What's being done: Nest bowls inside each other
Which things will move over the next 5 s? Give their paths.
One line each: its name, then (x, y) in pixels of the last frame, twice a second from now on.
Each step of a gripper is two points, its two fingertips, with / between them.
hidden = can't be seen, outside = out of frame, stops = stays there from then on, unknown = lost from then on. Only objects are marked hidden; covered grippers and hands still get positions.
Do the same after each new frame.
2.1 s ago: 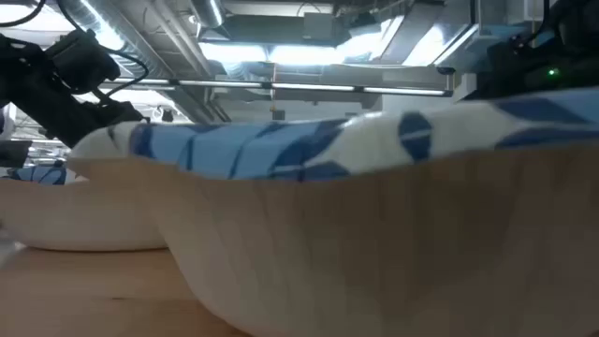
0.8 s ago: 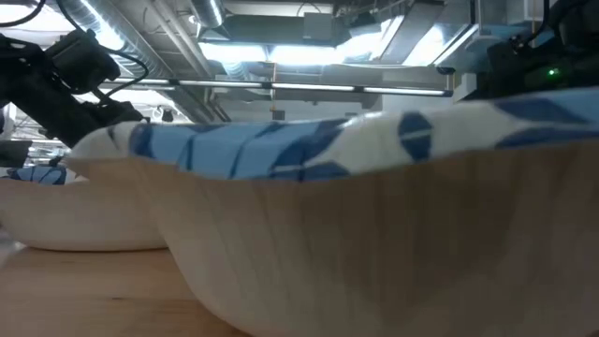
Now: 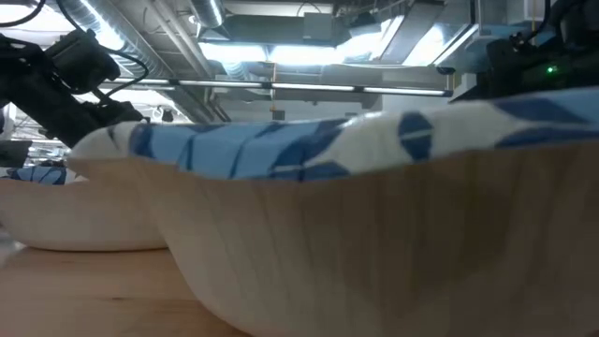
robot's left gripper: (143, 190)/(152, 183) (142, 190)/(152, 183) (143, 190)/(152, 183) (143, 189)/(152, 183) (164, 166)/(172, 158) stops
robot's right gripper: (452, 105)/(455, 109) (452, 106)/(455, 109) (449, 99)/(457, 110) (450, 75)/(460, 90) (446, 73)/(458, 83) (466, 140)/(486, 139) (474, 177)/(494, 172) (464, 202)/(481, 195) (463, 213)/(476, 208) (464, 211)/(470, 209) (467, 210)/(467, 210)

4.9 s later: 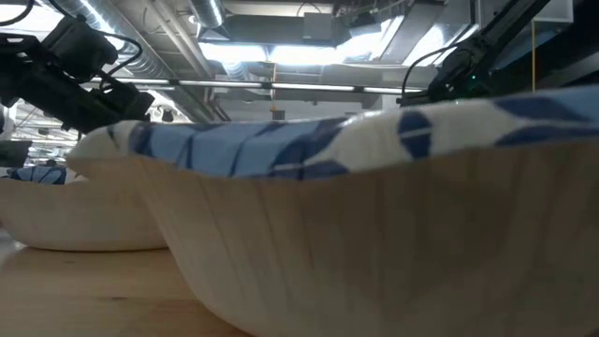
white paper bowl: hidden hidden hidden (418, 107) (452, 88) (440, 157) hidden hidden hidden hidden hidden
robot's left gripper: (162, 166)/(170, 159) (162, 165)/(171, 159) (162, 166)/(171, 159) (158, 170)/(168, 163) (142, 187)/(152, 182) stops
robot's right gripper: (467, 210)/(467, 210) (434, 179)/(434, 179) (396, 122)/(396, 122) (425, 45)/(425, 45) (460, 26)/(460, 27) (458, 122)/(458, 122) (424, 181)/(424, 180) (409, 183)/(410, 182) (402, 181)/(407, 176) (413, 89)/(421, 91) (524, 73)/(522, 84)

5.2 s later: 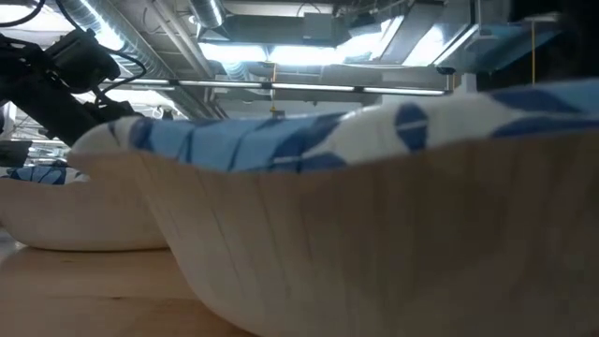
white paper bowl: hidden hidden hidden hidden hidden (473, 127) (410, 126) hidden hidden hidden hidden
robot's right gripper: outside/(589, 114) outside outside outside outside (488, 88)/(488, 88) (419, 80)/(419, 80) (417, 157)/(417, 157) (426, 163)/(425, 164) (424, 104)/(418, 113) outside/(572, 110)

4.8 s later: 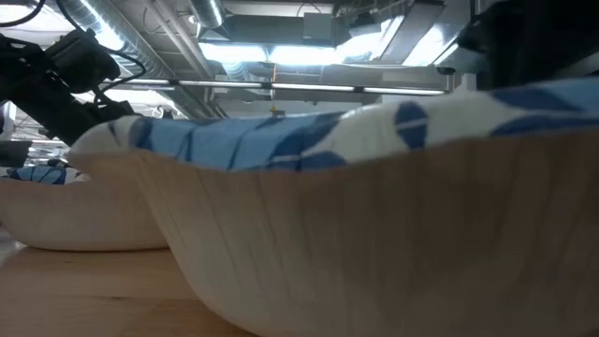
blue floral paper bowl: (374, 216) (374, 216) (374, 216) (383, 220) (377, 226) (348, 229) (324, 227) stops
blue patterned paper bowl: hidden hidden hidden hidden hidden hidden (462, 111) (389, 133) hidden hidden hidden
robot's right gripper: (537, 91)/(510, 102) outside outside outside outside (544, 126)/(544, 126) (431, 64)/(431, 65) (401, 120)/(401, 120) (419, 162)/(419, 162) (419, 169)/(421, 170) (395, 157)/(401, 162)

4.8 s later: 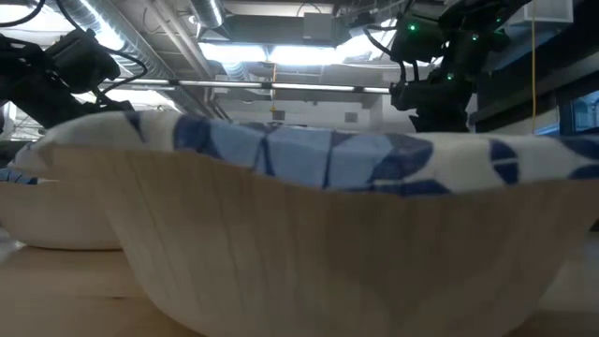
robot's right gripper: (418, 168)/(422, 171) (346, 106)/(351, 120) (327, 71)/(331, 84) (323, 98)/(326, 105) (291, 145)/(292, 147) (288, 173)/(289, 174) (288, 191)/(290, 188) (290, 198)/(291, 195) (290, 197)/(291, 196) (289, 196)/(289, 196) (280, 142)/(280, 142)

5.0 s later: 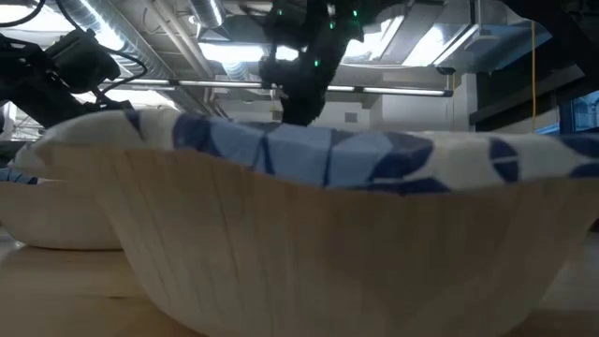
blue floral paper bowl: (324, 227) (324, 227) (324, 227) (324, 227) (324, 227) (324, 227) (324, 227) (324, 227) (324, 227) (324, 227) (350, 161)
white paper bowl: hidden (285, 140) (312, 123) (350, 107) (385, 124) (389, 150) (393, 170) hidden hidden hidden hidden
robot's right gripper: (280, 142)/(280, 142) (287, 110)/(287, 110) (317, 65)/(317, 65) (365, 67)/(365, 67) (402, 67)/(402, 68) (418, 109)/(418, 109) (404, 129)/(405, 130) (407, 128)/(408, 133) (376, 89)/(379, 107) (377, 121)/(378, 141) (395, 162)/(393, 184)

